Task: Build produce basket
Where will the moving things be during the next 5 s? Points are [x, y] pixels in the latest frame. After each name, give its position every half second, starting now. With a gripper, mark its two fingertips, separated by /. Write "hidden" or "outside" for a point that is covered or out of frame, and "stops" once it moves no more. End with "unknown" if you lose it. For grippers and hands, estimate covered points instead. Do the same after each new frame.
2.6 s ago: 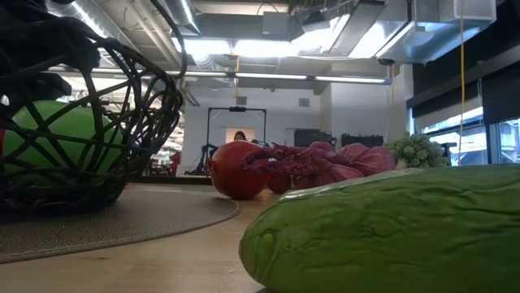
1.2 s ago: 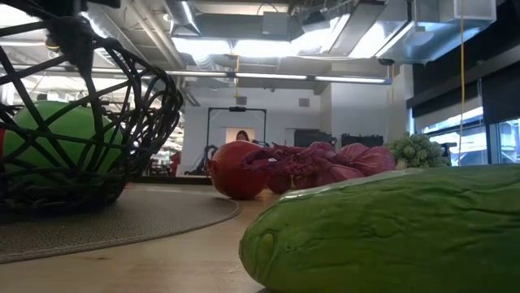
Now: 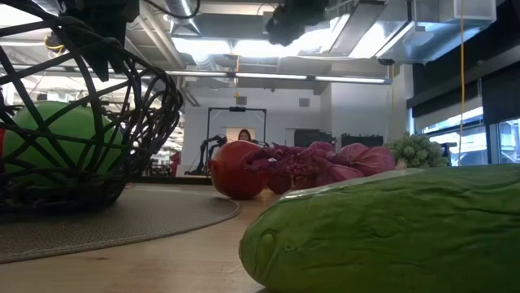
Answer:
red pomegranate: [239, 170] [239, 170] [239, 170] [239, 170] [239, 170] [239, 170] [239, 170] [247, 171] [257, 171] [265, 172] [266, 172]
robot's right gripper: [276, 37]/[273, 42] [273, 50]/[269, 55] [250, 63]/[245, 69] [232, 101]/[222, 104] [214, 129]/[206, 129] [208, 139]/[202, 137] [208, 152]/[203, 148] [227, 163]/[220, 158] [245, 170]/[233, 163] [258, 173]/[242, 166] [257, 170]/[246, 164]

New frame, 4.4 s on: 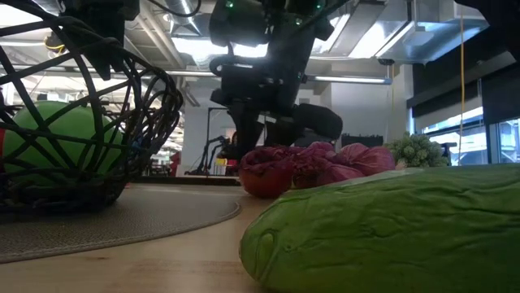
red pomegranate: [265, 172] [266, 172] [270, 172] [271, 172] [271, 172] [268, 169] [260, 161] [253, 133] [230, 76] hidden hidden
robot's left gripper: [116, 81]/[126, 72] [116, 81]/[126, 72] [116, 81]/[126, 72] [116, 81]/[126, 72] [116, 81]/[126, 72] [116, 81]/[125, 72] [116, 81]/[124, 72] [116, 81]/[124, 72] [117, 75]/[114, 67] [105, 45]/[95, 21] [90, 32]/outside
robot's right gripper: [259, 174]/[243, 167] [258, 170]/[245, 164] [258, 171]/[250, 167] [259, 171]/[250, 167] [259, 170]/[250, 166] [248, 158]/[245, 156] [238, 144]/[238, 144] [231, 113]/[231, 113] [212, 52]/[212, 52] outside outside

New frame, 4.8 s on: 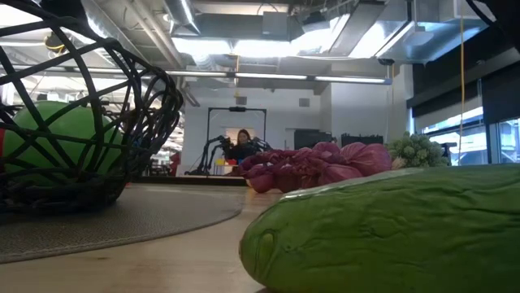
red pomegranate: hidden hidden [1, 84] [0, 117] [0, 126] [0, 128] [0, 133] stops
robot's left gripper: [97, 36]/[79, 5] [82, 29]/outside [80, 28]/outside [80, 28]/outside [52, 24]/outside [52, 25]/outside [52, 25]/outside [47, 31]/outside [78, 38]/[32, 3] [113, 20]/outside [120, 20]/outside
robot's right gripper: outside outside outside outside outside outside outside outside/[5, 39] outside outside/[256, 4] [293, 18]/[301, 23]

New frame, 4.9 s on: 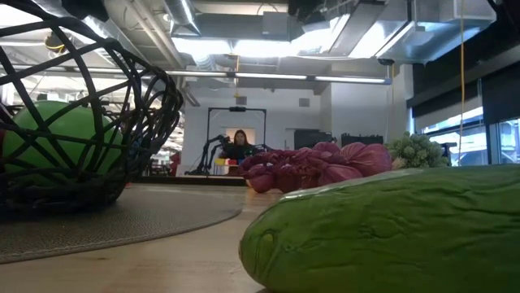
robot's left gripper: [114, 20]/outside [134, 27]/[117, 3] [141, 40]/[134, 21] [136, 36]/[119, 11] [136, 35]/[119, 11] [136, 36]/[118, 11] [137, 37]/[121, 13] [141, 42]/[139, 26] [143, 47]/[145, 34] stops
robot's right gripper: [292, 18]/[300, 23] [301, 5]/[305, 12] outside outside [379, 6]/[376, 30] [338, 34]/[336, 68] [266, 67]/[280, 82] [246, 101]/[260, 109] [243, 129]/[256, 135] [250, 160]/[263, 162] [251, 162]/[265, 164]

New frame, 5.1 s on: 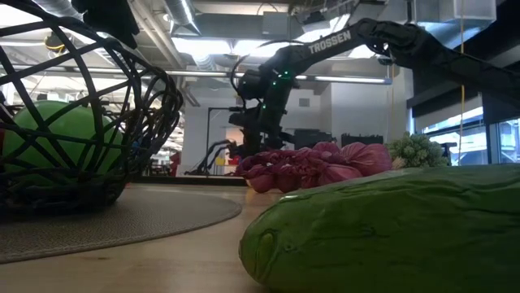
yellow banana: [259, 178] [257, 178] [246, 178] [246, 178] [246, 178] [246, 178] [246, 178] [249, 177] [241, 123] [230, 55] hidden
robot's left gripper: [142, 47]/[143, 35] [143, 47]/[143, 35] [143, 47]/[143, 35] [143, 47]/[143, 35] [143, 47]/[143, 35] [143, 47]/[143, 35] [143, 47]/[143, 35] [143, 47]/[143, 35] [142, 48]/[141, 35] [132, 46]/[119, 27] [112, 17]/outside
robot's right gripper: [249, 162]/[262, 165] [247, 169]/[260, 172] [246, 161]/[259, 164] [245, 161]/[252, 161] [248, 161]/[250, 162] [250, 164]/[252, 165] [253, 183]/[254, 182] [257, 182]/[258, 182] [257, 147]/[258, 147] [240, 67]/[240, 66] outside

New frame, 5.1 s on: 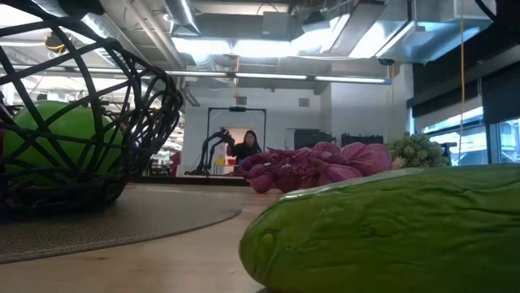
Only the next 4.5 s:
yellow banana: hidden hidden hidden [5, 95] [8, 113] [3, 145] [2, 151] stops
green pear: [63, 145] [63, 145] [67, 145] [73, 146] [80, 150] stops
robot's left gripper: [109, 13]/outside [80, 5]/outside [81, 4]/outside [79, 22]/outside [65, 39]/[14, 8] [65, 39]/[15, 8] [81, 55]/[59, 32] [94, 82]/[96, 72] [100, 108]/[106, 108] [107, 135]/[102, 129]
robot's right gripper: outside outside outside outside outside/[1, 120] outside/[22, 127] outside outside outside outside

